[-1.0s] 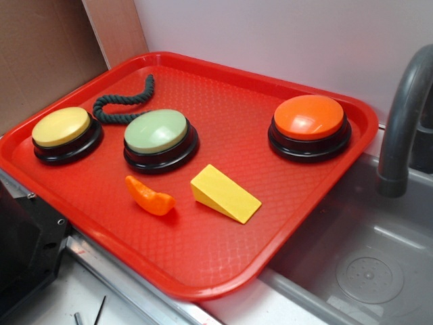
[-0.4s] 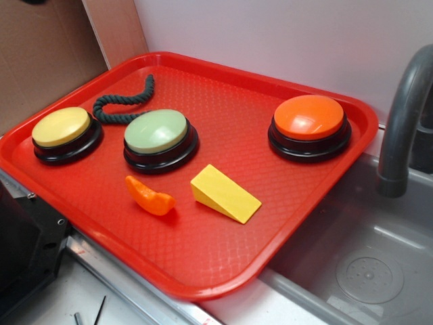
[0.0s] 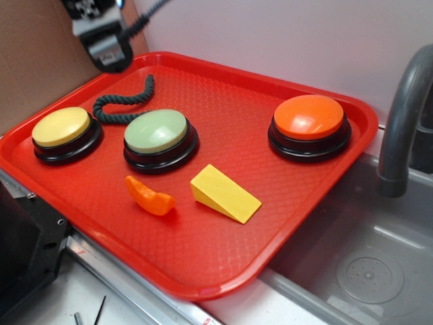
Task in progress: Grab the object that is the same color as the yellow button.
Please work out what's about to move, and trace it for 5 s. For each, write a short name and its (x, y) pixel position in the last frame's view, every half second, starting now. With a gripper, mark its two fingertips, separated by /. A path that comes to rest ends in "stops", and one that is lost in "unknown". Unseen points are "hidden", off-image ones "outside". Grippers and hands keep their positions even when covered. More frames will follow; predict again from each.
yellow wedge block: (224, 194) (224, 194) (224, 194) (224, 194) (224, 194) (230, 189) (236, 184) (236, 182) (220, 161) (237, 105) (246, 74)
robot's right gripper: (124, 15)/(128, 58) (206, 89)/(172, 133) (227, 119)/(191, 160) (231, 147)/(197, 186) (236, 170)/(202, 213) (241, 184)/(205, 227) (249, 188)/(216, 228) (242, 192)/(220, 220) (212, 176)/(196, 203) (244, 122)/(233, 147) (224, 86)/(226, 110)

